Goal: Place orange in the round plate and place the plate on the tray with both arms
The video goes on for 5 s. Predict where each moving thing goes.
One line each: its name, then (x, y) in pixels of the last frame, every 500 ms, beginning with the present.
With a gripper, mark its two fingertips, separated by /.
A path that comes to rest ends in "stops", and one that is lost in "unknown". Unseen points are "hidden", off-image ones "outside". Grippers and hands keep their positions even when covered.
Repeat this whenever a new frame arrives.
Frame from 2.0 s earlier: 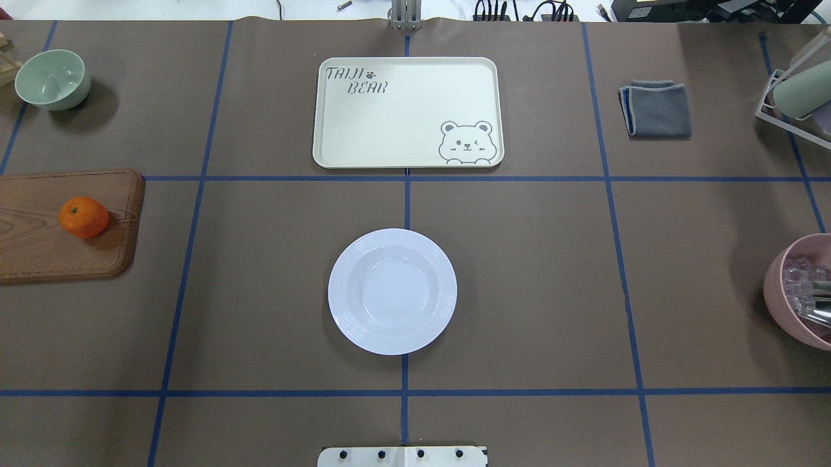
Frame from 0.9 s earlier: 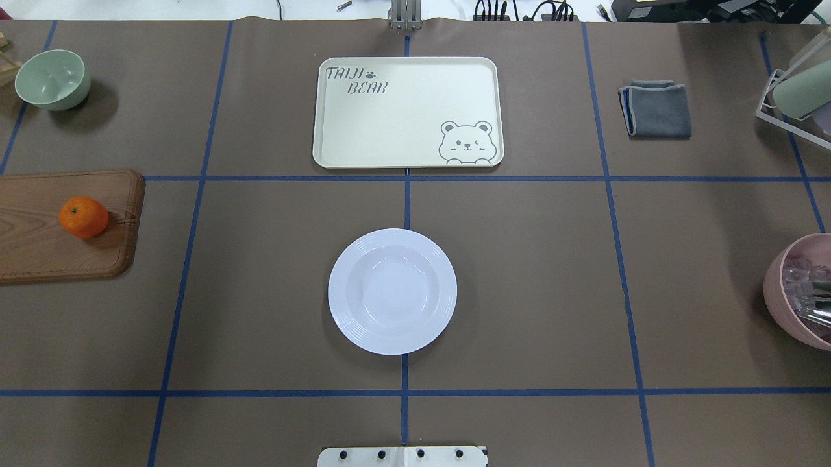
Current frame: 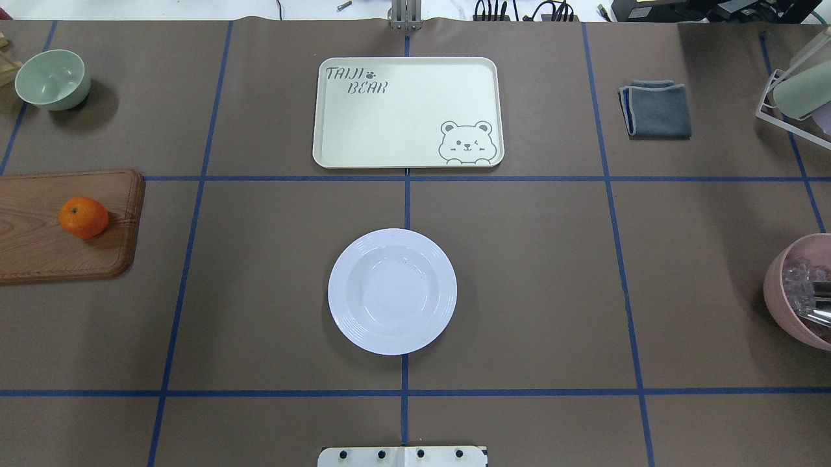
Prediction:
orange: (84, 217) (84, 217) (84, 217) (84, 217) (84, 217) (91, 212) (97, 208) (165, 191) (309, 227) (361, 267) (391, 296)
robot's left gripper: outside outside outside/(27, 200) (50, 200)/(96, 205) (60, 209)/(106, 214) (74, 218)/(114, 224) (92, 207)/(126, 211) (195, 187)/(233, 183) (324, 254)/(363, 246) (377, 301)/(414, 294) (376, 301)/(423, 293)
robot's right gripper: outside (784, 125)/outside (704, 163)/(753, 162) (684, 176)/(734, 177) (683, 177)/(733, 178) (683, 178)/(733, 178) (682, 178)/(731, 178) (670, 177)/(719, 178) (637, 177)/(683, 184) (576, 193)/(618, 213) (552, 209)/(593, 231)

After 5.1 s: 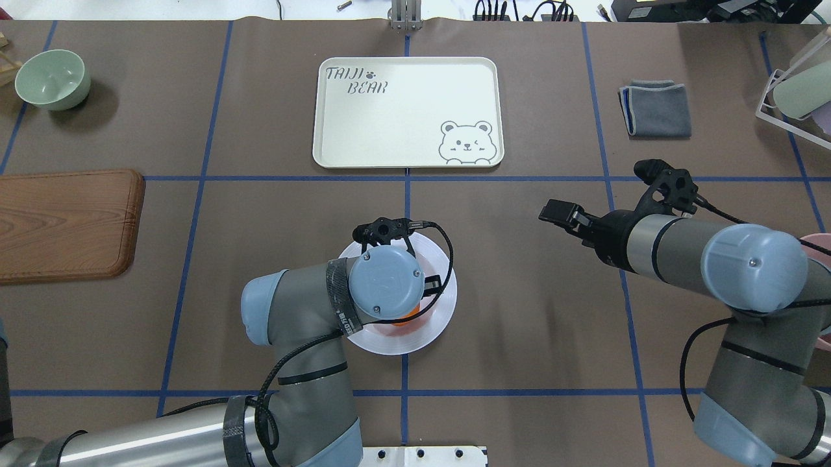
orange: (400, 305) (400, 305) (400, 305) (400, 305) (400, 305) (400, 305) (398, 299) (393, 277) (387, 256) (384, 218) (384, 157)
white round plate: (392, 291) (392, 291) (392, 291) (392, 291) (392, 291) (392, 291) (392, 287) (389, 277) (387, 266) (387, 232) (390, 169)
robot's left gripper: (374, 297)/(423, 289) (311, 233)/(363, 229) (125, 151)/(180, 152) outside outside outside outside outside outside outside outside
robot's right gripper: (543, 214)/(583, 237) (497, 242)/(532, 273) (461, 263)/(492, 299) (439, 283)/(469, 316) (439, 297)/(464, 326) (435, 302)/(456, 326) (436, 292)/(455, 316) (433, 291)/(442, 302) (432, 275)/(436, 281) (443, 246)/(444, 247) (450, 192)/(450, 194)

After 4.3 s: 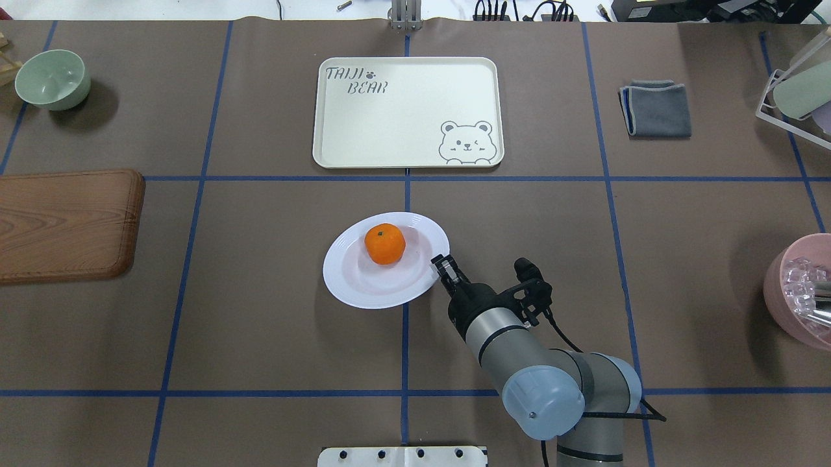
orange: (384, 244) (384, 183) (383, 122) (386, 84) (395, 79) (398, 84) stops
white round plate: (386, 259) (389, 196) (391, 133) (394, 94) (400, 90) (400, 95) stops
robot's right gripper: (437, 259)/(439, 262) (451, 220)/(452, 221) (443, 147)/(443, 150) (437, 99)/(438, 101) (441, 101)/(442, 104) (427, 107)/(440, 130) (452, 105)/(489, 130) (540, 88)/(588, 91) (719, 65)/(769, 53) outside outside

